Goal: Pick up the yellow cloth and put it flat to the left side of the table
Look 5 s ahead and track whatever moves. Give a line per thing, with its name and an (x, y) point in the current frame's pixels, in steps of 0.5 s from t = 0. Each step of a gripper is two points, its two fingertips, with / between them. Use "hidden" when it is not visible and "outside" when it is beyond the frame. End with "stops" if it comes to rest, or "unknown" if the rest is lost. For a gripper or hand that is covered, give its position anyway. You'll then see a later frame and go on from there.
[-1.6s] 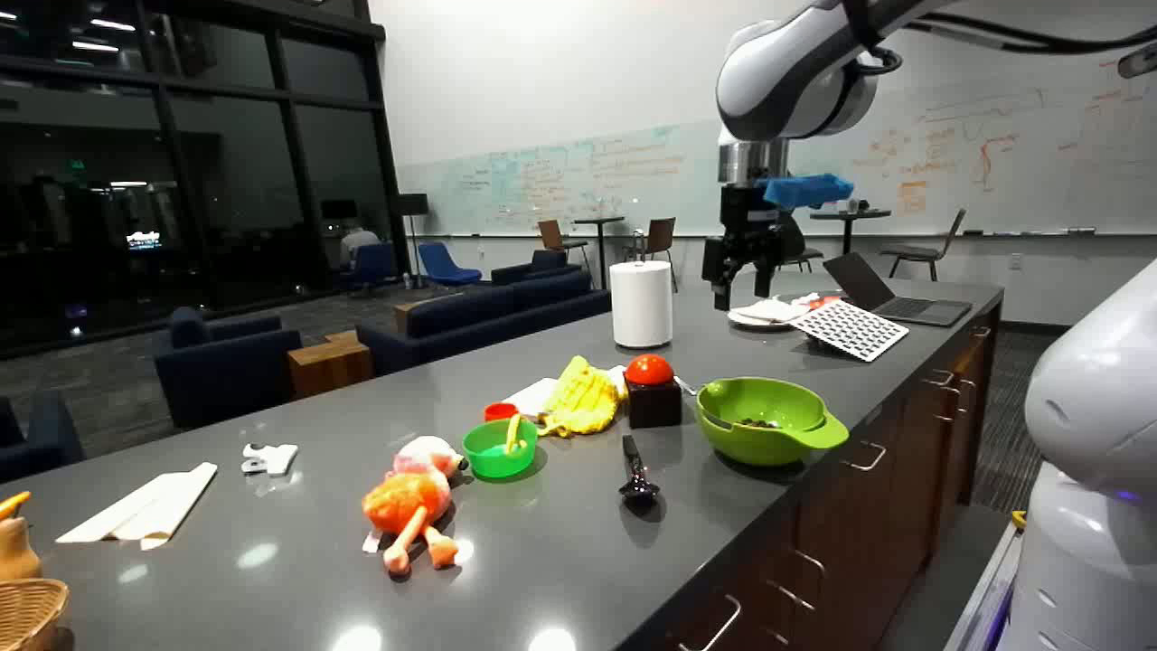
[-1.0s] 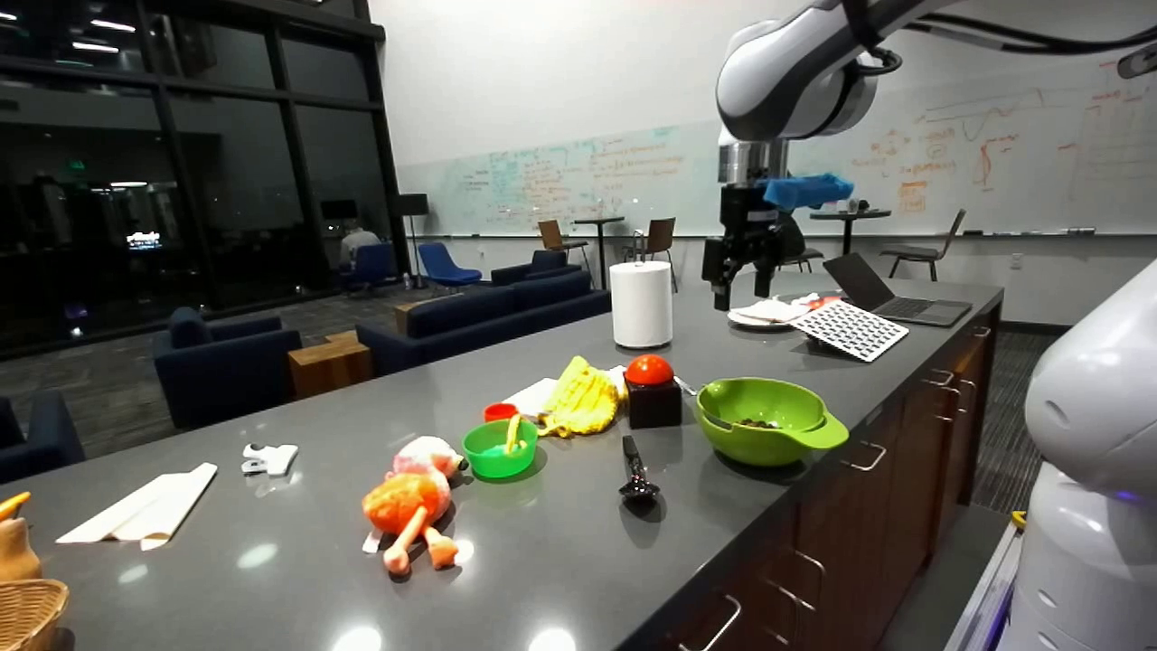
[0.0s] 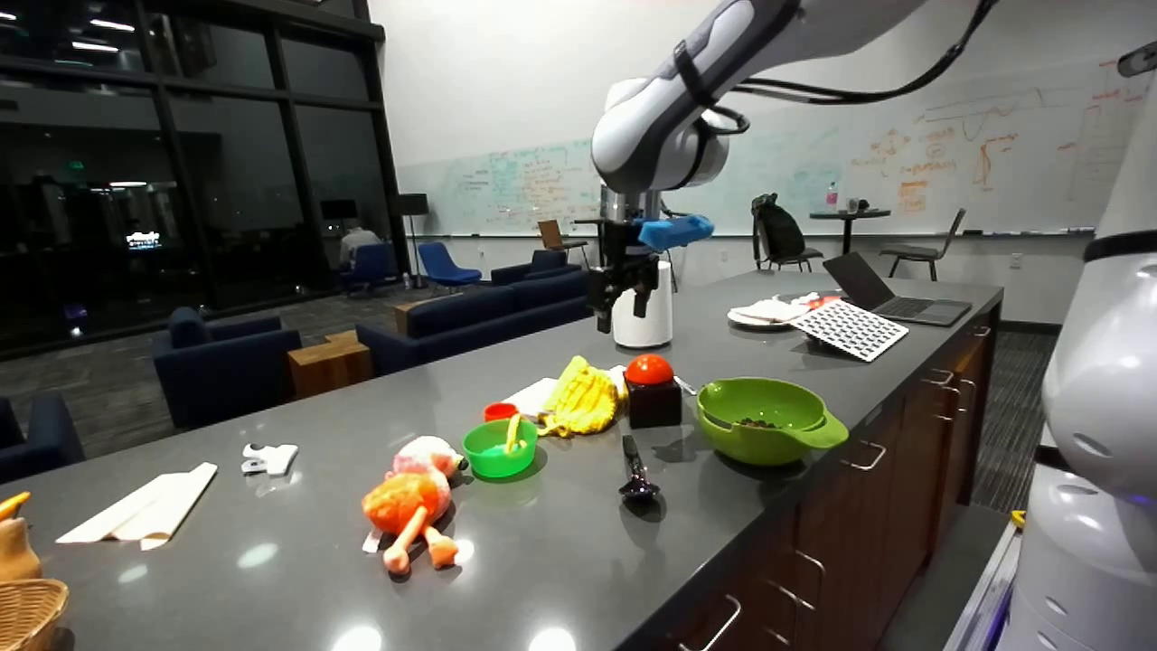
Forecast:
gripper: (639, 318)/(607, 332) (607, 338)/(576, 353) (602, 358)/(573, 374) (604, 374)/(578, 390) (608, 387)/(584, 402) (603, 390)/(578, 405) (603, 397)/(577, 412) (596, 401)/(579, 411) (588, 406)/(586, 407) (585, 405)/(584, 405) (581, 383)/(580, 384)

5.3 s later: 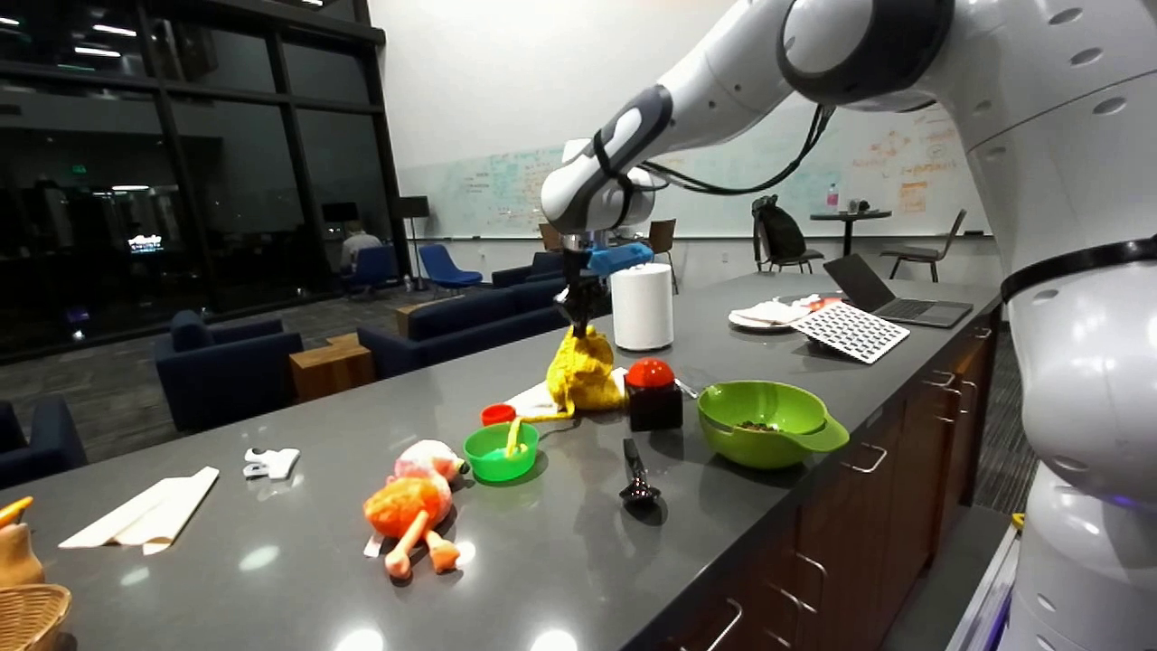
yellow knitted cloth: (582, 374) (586, 347) (595, 316) (579, 361) (563, 405) (546, 448) (525, 470) (529, 492) (562, 517) (585, 534) (590, 537)
gripper: (580, 334)/(579, 334) (589, 292)/(587, 293) (598, 252)/(597, 253) (584, 249)/(582, 250) (566, 306)/(565, 306) (563, 342)/(562, 342) (540, 363)/(540, 363) (514, 372)/(515, 371) (542, 374)/(544, 373) (564, 365)/(585, 354) (543, 359)/(579, 343)

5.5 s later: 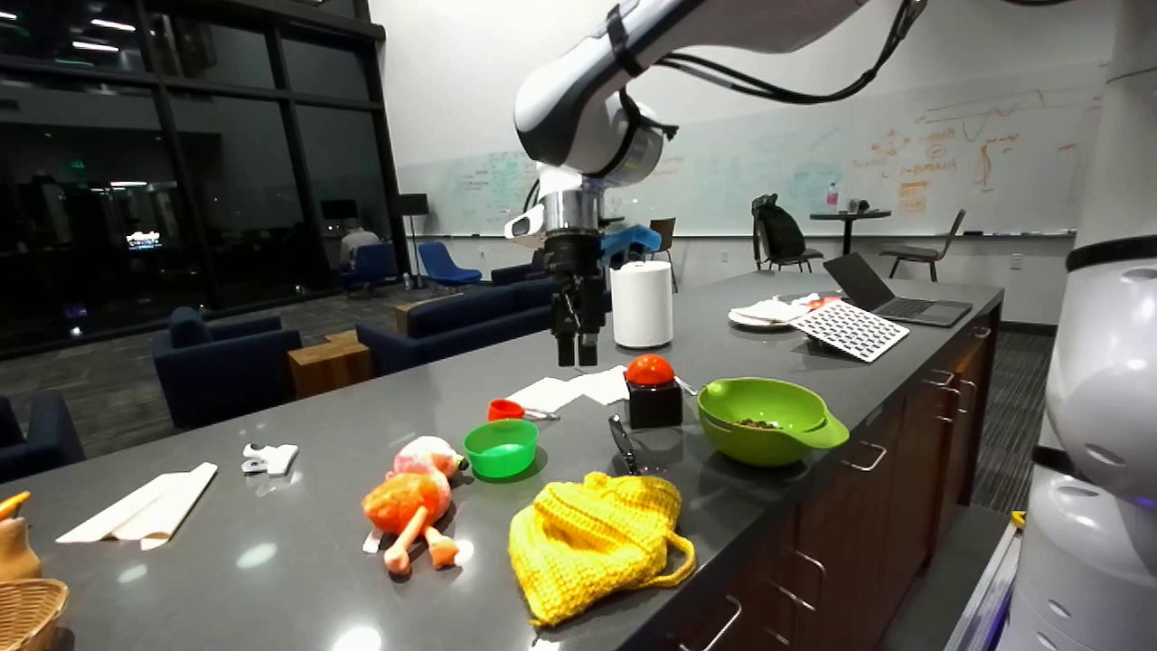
yellow knitted cloth: (595, 541) (595, 541) (595, 541) (595, 541) (595, 541) (595, 541) (593, 542) (589, 542) (583, 541) (565, 538) (533, 532)
gripper: (567, 367)/(588, 366) (578, 365)/(586, 378) (581, 372)/(590, 386) (579, 436)/(598, 455) (568, 487)/(597, 518) (545, 541)/(583, 578) (529, 569)/(573, 605) (517, 574)/(556, 599) (522, 584)/(532, 590) (511, 576)/(515, 579) (471, 539)/(475, 542)

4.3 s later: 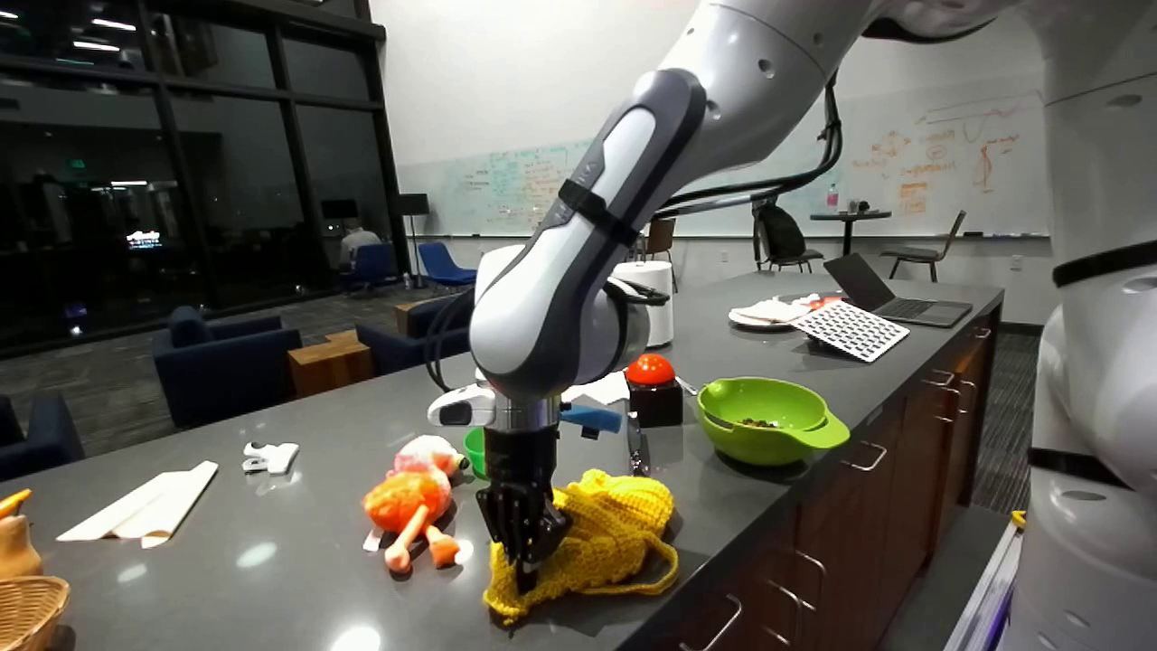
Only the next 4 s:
yellow knitted cloth: (580, 541) (548, 535) (519, 532) (510, 551) (501, 570) (495, 582) stops
black ice cream scoop: (636, 456) (641, 467) (645, 477) stops
gripper: (520, 585)/(525, 588) (493, 557)/(497, 560) (448, 521)/(454, 524) (429, 528)/(434, 530) (429, 567)/(457, 576) (427, 549)/(487, 565) (452, 516)/(504, 539) (493, 474)/(527, 502) (519, 423)/(533, 452)

